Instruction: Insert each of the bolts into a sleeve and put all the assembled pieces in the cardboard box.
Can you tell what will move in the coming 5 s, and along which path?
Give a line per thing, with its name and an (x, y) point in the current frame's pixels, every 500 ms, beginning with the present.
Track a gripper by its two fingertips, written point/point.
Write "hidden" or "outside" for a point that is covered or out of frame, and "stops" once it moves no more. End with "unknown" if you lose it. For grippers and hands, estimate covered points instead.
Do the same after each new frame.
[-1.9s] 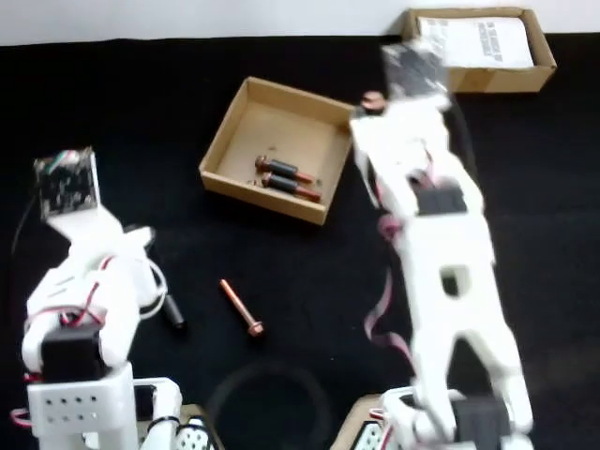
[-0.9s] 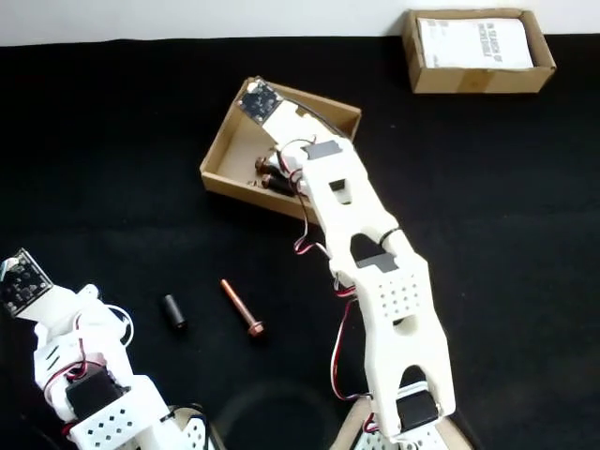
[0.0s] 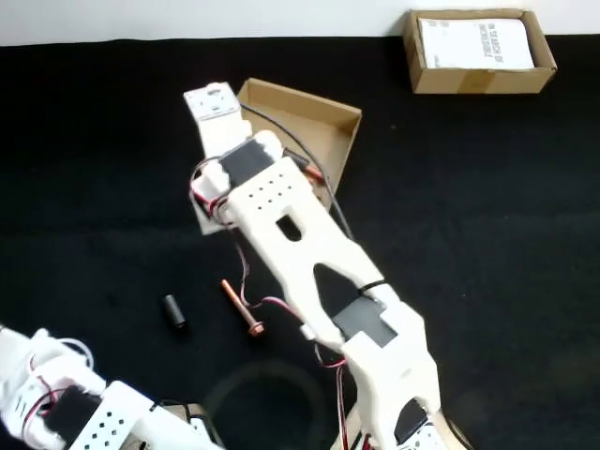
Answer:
left gripper: (13, 350)/(23, 339) (6, 379)/(15, 368) (5, 382)/(14, 372) (5, 382)/(14, 372) (5, 382)/(14, 372) (5, 381)/(15, 371) (45, 338)/(57, 327) (173, 291)/(188, 291) (209, 273)/(227, 283) (231, 278)/(240, 307) (248, 305)/(234, 346)
right gripper: (232, 206)/(257, 188) (175, 276)/(199, 262) (164, 309)/(189, 296) (164, 317)/(186, 306) (167, 316)/(184, 307) (189, 233)/(205, 225) (340, 136)/(360, 133) outside outside outside outside

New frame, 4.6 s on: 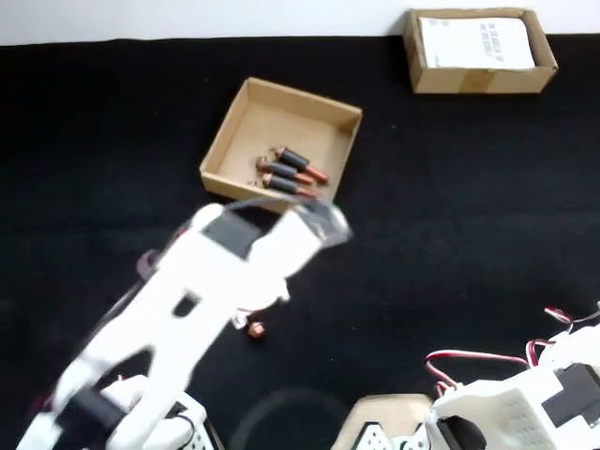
copper bolt: (243, 309) hidden (243, 309) (243, 309) (247, 303) (268, 272) (289, 240) hidden (202, 181) (278, 162) (307, 172)
black sleeve: hidden hidden hidden hidden hidden hidden hidden hidden (321, 232) (319, 241) (319, 245)
left gripper: (235, 279)/(243, 310) (250, 308)/(232, 352) (251, 307)/(236, 328) (248, 303)/(236, 317) (249, 297)/(240, 305) (270, 267)/(262, 275) (292, 236)/(283, 245) (274, 175)/(285, 183) (190, 176)/(216, 183) (269, 156)/(289, 161) (297, 164)/(317, 169)
right gripper: outside outside outside outside outside outside outside (502, 180)/(522, 187) (304, 230)/(333, 225) (304, 240)/(331, 231) (304, 245)/(330, 233)

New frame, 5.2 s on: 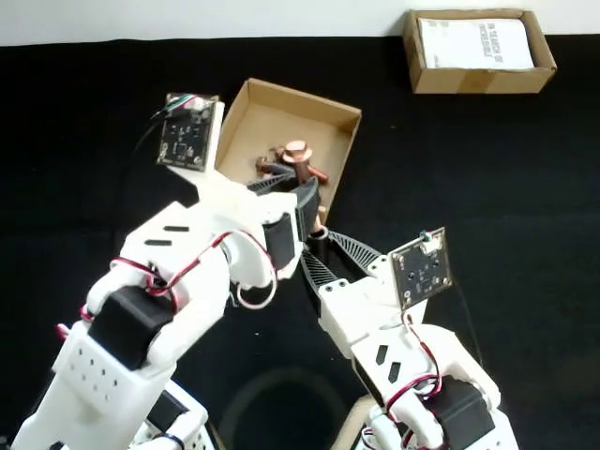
copper bolt: (306, 183) (307, 199) (313, 218) (318, 238) (344, 214) hidden hidden hidden hidden hidden (314, 143)
black sleeve: (319, 245) (323, 244) (322, 248) (320, 252) (345, 222) hidden hidden hidden hidden hidden (307, 137)
left gripper: (295, 175)/(316, 179) (295, 191)/(315, 190) (293, 208)/(323, 217) (291, 224)/(331, 243) (231, 254)/(254, 265) (156, 280)/(163, 281) (126, 293)/(133, 295) (119, 301)/(127, 303) (120, 299)/(128, 302) (121, 297)/(128, 300) (130, 280)/(138, 282)
right gripper: (305, 246)/(330, 233) (308, 246)/(334, 232) (306, 246)/(333, 233) (305, 246)/(333, 235) (326, 212)/(357, 206) (310, 167)/(334, 159) (293, 158)/(306, 145) (297, 164)/(304, 149) (298, 159)/(307, 142) (298, 154)/(309, 134) (332, 152)/(353, 140)

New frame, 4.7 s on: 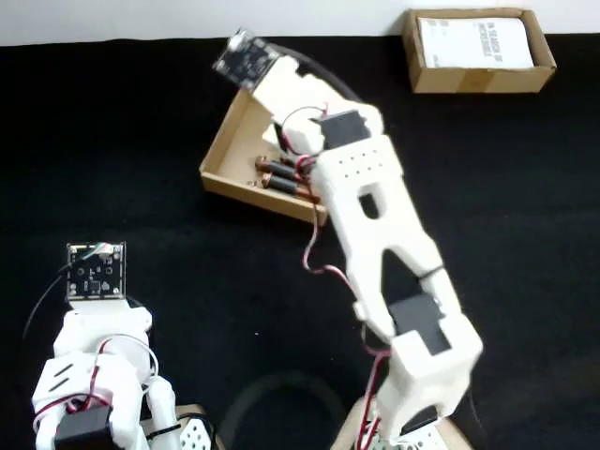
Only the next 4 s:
copper bolt: hidden (314, 143) (306, 153) stops
black sleeve: hidden (307, 137) (299, 148) stops
left gripper: (117, 294)/(125, 297) (139, 271)/(146, 272) (150, 304)/(157, 304) (170, 283)/(177, 285) (156, 313)/(164, 314) (137, 328)/(144, 328) (139, 330)/(147, 330) stops
right gripper: (301, 137)/(320, 119) (352, 162)/(376, 155) (367, 282)/(377, 280) (390, 285)/(399, 283) (408, 319)/(416, 319) (390, 334)/(397, 332) stops

